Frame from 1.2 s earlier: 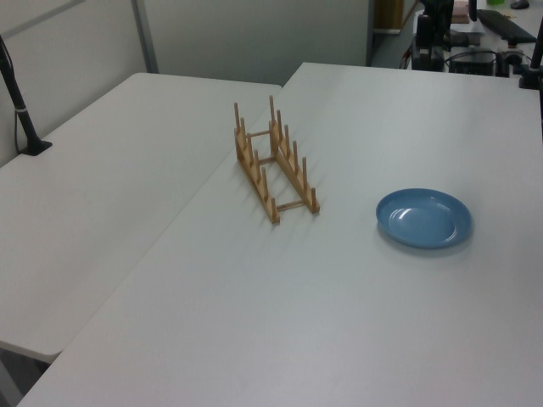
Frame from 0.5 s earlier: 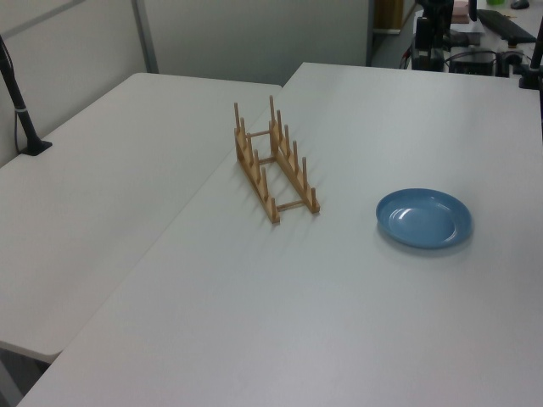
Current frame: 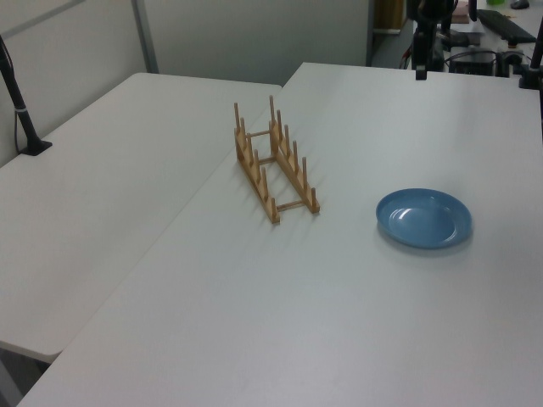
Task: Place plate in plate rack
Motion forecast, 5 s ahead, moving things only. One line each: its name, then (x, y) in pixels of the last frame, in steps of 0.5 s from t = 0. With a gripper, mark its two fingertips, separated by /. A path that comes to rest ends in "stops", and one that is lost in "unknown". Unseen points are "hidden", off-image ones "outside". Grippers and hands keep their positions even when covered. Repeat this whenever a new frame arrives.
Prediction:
blue plate: (423, 219) (423, 219) (424, 218) (423, 216) (392, 179) (339, 126) (283, 79) (263, 82) (264, 107) (264, 123) (271, 132)
gripper: (427, 62)/(421, 80) (411, 141)/(420, 160) (415, 191)/(421, 201) (413, 193)/(415, 196) (389, 149)/(390, 151) (353, 90)/(353, 91) (313, 53)/(311, 54) (290, 58)/(289, 59) (289, 77)/(288, 78) (289, 87)/(285, 93) (299, 74)/(282, 101)

